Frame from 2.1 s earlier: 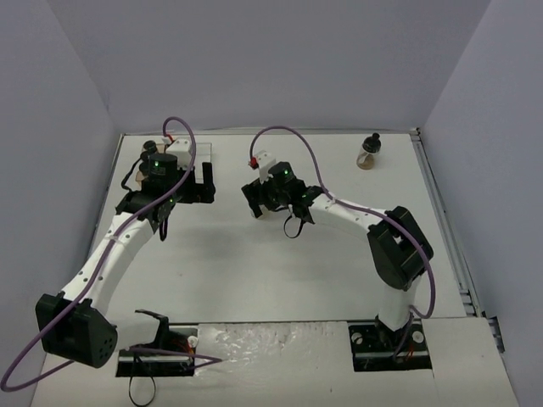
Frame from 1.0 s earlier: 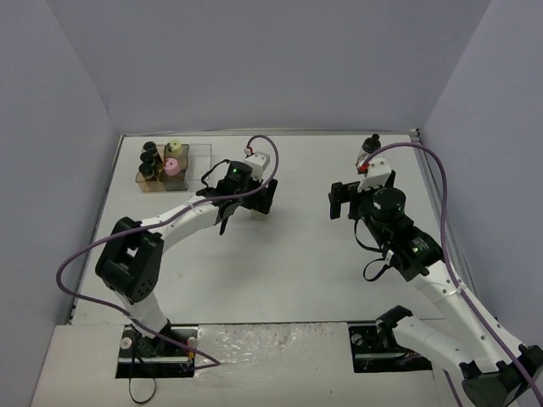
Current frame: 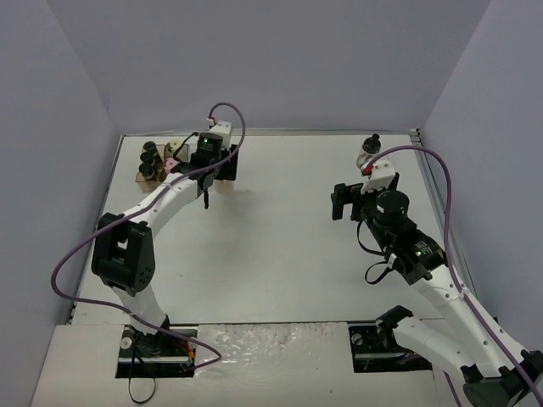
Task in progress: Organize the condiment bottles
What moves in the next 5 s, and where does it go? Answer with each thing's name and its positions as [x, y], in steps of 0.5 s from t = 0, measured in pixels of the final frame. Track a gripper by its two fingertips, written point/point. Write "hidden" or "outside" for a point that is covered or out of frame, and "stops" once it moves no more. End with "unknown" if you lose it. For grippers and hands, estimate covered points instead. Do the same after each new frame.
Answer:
black-capped bottle of white powder: [225, 175] [199, 145] [199, 150] stops
black-capped bottle of brown powder: [369, 152] [369, 152] [369, 152] [369, 152] [369, 152] [369, 152] [369, 152] [367, 152] [357, 155] [267, 197] [253, 212]
robot's left gripper: [216, 167]/[232, 169] [185, 132]/[201, 131] [190, 146]/[205, 145] [193, 143]/[207, 142] [184, 138]/[211, 135] [192, 149]/[223, 150] [179, 193]/[210, 197] stops
robot's right gripper: [333, 195]/[366, 188] [331, 196]/[363, 188] [330, 199]/[362, 192] [329, 200]/[361, 193] [328, 199]/[359, 194] [348, 177]/[375, 180] [360, 143]/[386, 146] [353, 151]/[375, 153] [344, 156]/[359, 155] [257, 200]/[270, 192] [243, 222]/[261, 205]

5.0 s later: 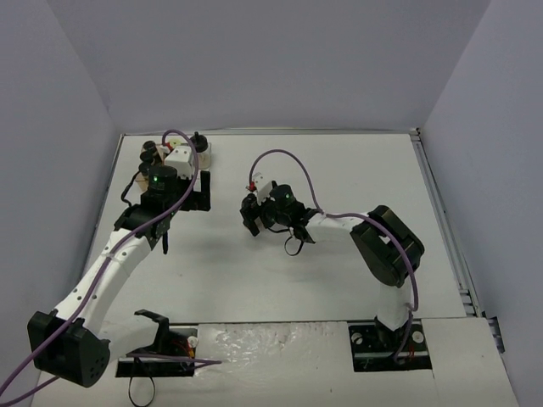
black-capped bottle of brown powder: [252, 213] [252, 213] [252, 213] [251, 211] [243, 204] [202, 155] [195, 156] [197, 162] [197, 170] stops
robot's left gripper: [178, 191]/[209, 195] [206, 194]/[234, 201] [239, 201]/[265, 211] [240, 205]/[260, 211] [237, 201]/[253, 206] [190, 148]/[207, 147] [186, 155]/[201, 153] [188, 160]/[203, 158] [186, 167]/[208, 165] [179, 159]/[208, 155] [135, 204]/[171, 201]
robot's right gripper: [243, 222]/[261, 205] [282, 213]/[307, 195] [314, 210]/[344, 199] [315, 211]/[345, 200] [315, 212]/[345, 201] [315, 212]/[346, 201] [315, 213]/[345, 201] [315, 213]/[345, 201] [315, 213]/[345, 202] [322, 202]/[355, 193] [350, 187]/[387, 183]

